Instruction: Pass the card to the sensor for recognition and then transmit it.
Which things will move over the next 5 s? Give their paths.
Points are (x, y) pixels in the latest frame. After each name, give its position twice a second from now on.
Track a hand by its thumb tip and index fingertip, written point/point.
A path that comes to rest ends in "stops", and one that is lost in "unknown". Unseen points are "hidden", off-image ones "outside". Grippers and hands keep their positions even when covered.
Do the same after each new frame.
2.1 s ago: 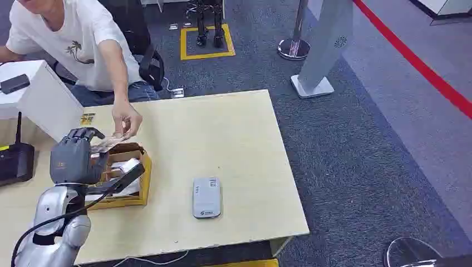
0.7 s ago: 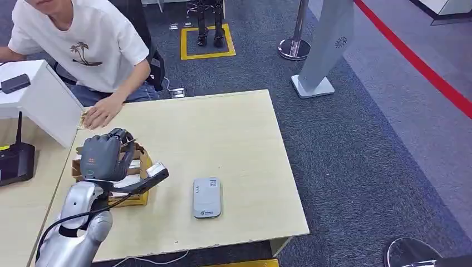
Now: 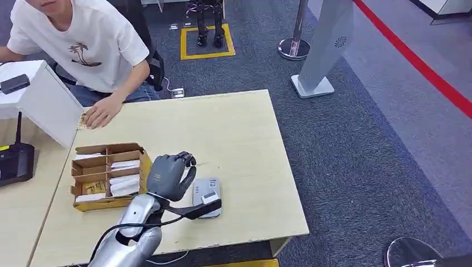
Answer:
yellow printed card: (196, 165) (201, 188) (206, 192) (208, 198) (209, 204) (205, 207) (163, 183) (103, 149) (80, 132) (81, 125) (82, 118)
left robot hand: (193, 167)/(195, 162) (199, 190)/(199, 184) (203, 194)/(203, 188) (205, 201)/(205, 195) (205, 208)/(205, 202) (201, 211)/(200, 204) (161, 187)/(160, 181) (101, 155)/(99, 149) (83, 140)/(72, 128) (92, 135)/(67, 111) (100, 130)/(62, 95)
human hand on the right: (86, 112)/(83, 122) (86, 112)/(84, 122) (86, 112)/(84, 122) (86, 112)/(84, 122) (87, 112)/(85, 122) (87, 112)/(84, 122) (86, 112)/(83, 121) (86, 110)/(97, 122) (85, 108)/(102, 121) (84, 107)/(94, 117) (82, 106)/(87, 113)

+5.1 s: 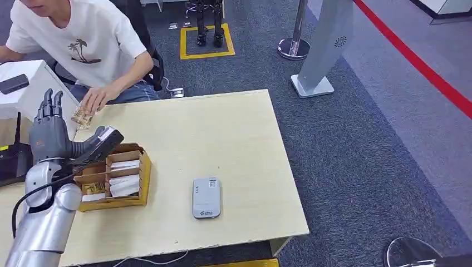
left robot hand: (102, 129)/(60, 91) (110, 140)/(84, 101) (119, 151)/(108, 111) (125, 167)/(121, 125) (127, 191)/(120, 146) (130, 215)/(118, 166) (118, 222)/(108, 175) (113, 214)/(104, 168) (114, 203)/(105, 157) (114, 205)/(106, 157) (111, 208)/(105, 158)
human hand on the right: (82, 105)/(86, 112) (82, 109)/(83, 117) (83, 112)/(80, 122) (84, 114)/(79, 125) (85, 115)/(80, 124) (86, 116)/(81, 123) (88, 116)/(84, 123) stops

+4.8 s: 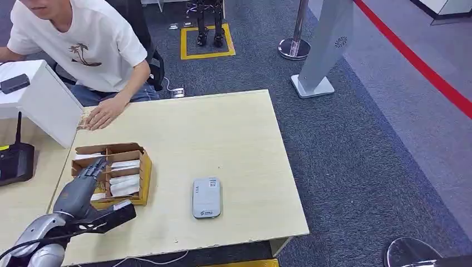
yellow printed card: (94, 189) (94, 189) (118, 194) (124, 187) (125, 186) (125, 186) (117, 187) (101, 188) (94, 189) stops
left robot hand: (112, 207)/(106, 158) (109, 208)/(104, 159) (108, 195)/(110, 185) (108, 197)/(110, 180) (109, 207)/(103, 166) (110, 208)/(104, 158) (111, 203)/(105, 154) (109, 201)/(104, 152) (109, 203)/(105, 153) (114, 211)/(108, 161) (120, 215)/(115, 166)
human hand on the right: (88, 116)/(85, 124) (88, 116)/(86, 124) (88, 116)/(86, 124) (88, 110)/(84, 122) (113, 134)/(114, 146) (118, 166)/(122, 179) (115, 182)/(117, 194) (114, 170)/(116, 182) (116, 115)/(117, 122) (86, 114)/(91, 128) (88, 114)/(91, 128)

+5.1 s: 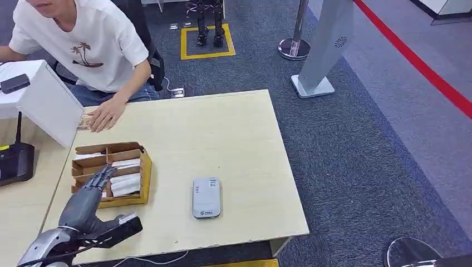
yellow printed card: (94, 189) hidden (94, 189) (94, 189) (98, 190) (113, 192) (118, 186) (100, 163) (75, 146) (66, 136) (74, 130)
left robot hand: (122, 216)/(117, 167) (124, 220)/(118, 173) (115, 214)/(109, 168) (114, 211)/(111, 166) (114, 207)/(112, 171) (112, 195)/(114, 188) (108, 189)/(111, 181) (87, 167)/(89, 159) (61, 152)/(61, 146) (52, 142)/(52, 137) (58, 140)/(56, 132)
human hand on the right: (88, 114)/(91, 128) (88, 114)/(91, 128) (88, 114)/(91, 128) (88, 114)/(91, 128) (88, 114)/(91, 128) (88, 114)/(91, 128) (88, 114)/(91, 128) (90, 112)/(93, 125) (96, 114)/(101, 126) (78, 131)/(77, 136) (81, 123)/(79, 128)

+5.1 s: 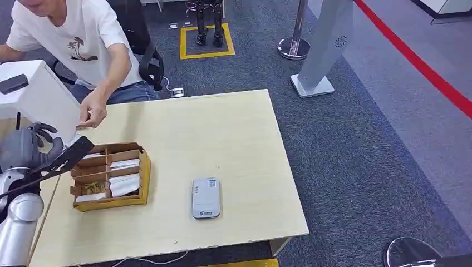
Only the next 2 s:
yellow printed card: (76, 128) (82, 112) (86, 122) hidden hidden
left robot hand: (59, 139)/(57, 131) (76, 146)/(51, 117) (96, 151)/(48, 118) (121, 186)/(60, 155) (128, 194)/(66, 164)
human hand on the right: (82, 122)/(79, 127) (85, 104)/(87, 111) (82, 112)/(80, 121) (81, 116)/(76, 128) (81, 116)/(77, 128)

